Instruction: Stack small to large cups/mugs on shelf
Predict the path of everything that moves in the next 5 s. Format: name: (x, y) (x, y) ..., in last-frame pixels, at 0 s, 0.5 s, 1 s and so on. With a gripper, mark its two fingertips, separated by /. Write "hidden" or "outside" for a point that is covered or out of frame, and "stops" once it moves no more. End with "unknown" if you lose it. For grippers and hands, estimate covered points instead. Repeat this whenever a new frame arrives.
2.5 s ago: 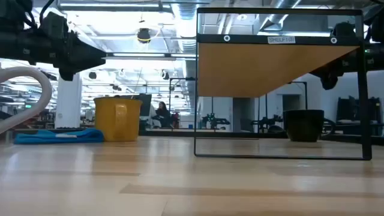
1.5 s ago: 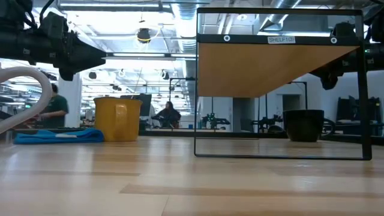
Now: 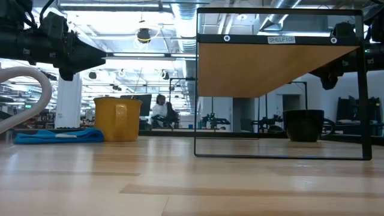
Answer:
robot's left gripper: (106, 63)/(106, 58) (106, 63)/(106, 58) (106, 63)/(106, 58) (106, 63)/(106, 58) (106, 63)/(106, 58) (106, 49)/(106, 42) (119, 28)/(117, 23) (117, 37)/(116, 36) (121, 66)/(121, 65) (122, 87)/(122, 85) (119, 100)/(119, 99)

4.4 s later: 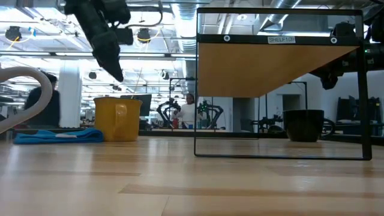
robot's left gripper: (122, 82)/(122, 81) (119, 100)/(119, 99) (115, 99)/(115, 98) (112, 60)/(117, 55) (113, 59)/(125, 56) (110, 98)/(124, 98) (117, 104)/(130, 104) (107, 113)/(121, 113) (108, 112)/(121, 113) (116, 103)/(129, 103) (109, 103)/(121, 104)

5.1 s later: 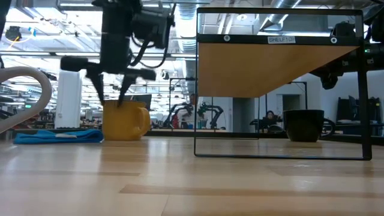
robot's left gripper: (100, 106)/(113, 108) (82, 103)/(94, 106) (94, 81)/(106, 84) (147, 79)/(157, 77) (146, 93)/(157, 90) (135, 92)/(146, 91) (141, 98)/(152, 95) (138, 114)/(149, 112) (135, 115)/(146, 113) (117, 119)/(129, 118) (113, 116)/(124, 118)

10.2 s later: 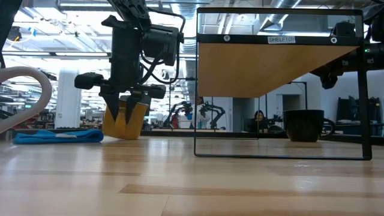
yellow mug: (125, 119) (132, 113) (138, 90) (163, 56) (194, 43) hidden hidden hidden hidden (208, 66) (220, 51)
robot's left gripper: (116, 121)/(122, 122) (126, 111)/(131, 112) (122, 86)/(127, 88) (149, 49)/(153, 49) (180, 38)/(183, 36) (193, 29)/(193, 26) (208, 51)/(208, 48) (204, 57)/(204, 55) (204, 60)/(204, 59) (205, 58)/(204, 57) (216, 36)/(216, 35)
robot's right gripper: (292, 68)/(292, 69) (292, 68)/(292, 69) (292, 68)/(292, 69) (292, 68)/(292, 69) (292, 68)/(292, 69) (292, 67)/(292, 69) (292, 64)/(292, 66) (292, 64)/(292, 66) (292, 64)/(292, 66) (292, 64)/(292, 66) (293, 59)/(292, 61)

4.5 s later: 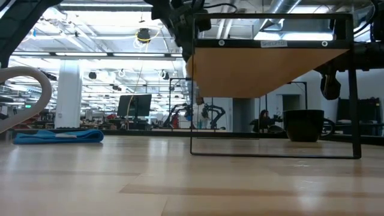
yellow mug: (208, 66) (220, 51) (232, 35) (240, 26) (242, 27) (242, 31) (237, 38) (233, 45) (232, 48) hidden hidden
robot's left gripper: (205, 58)/(204, 57) (216, 36)/(216, 35) (227, 12)/(226, 11) (235, 12)/(234, 11) (234, 11)/(233, 10) (230, 23)/(230, 22) (230, 25)/(229, 24) (226, 32)/(225, 31) (226, 41)/(225, 40) (226, 48)/(225, 47) (227, 52)/(226, 50)

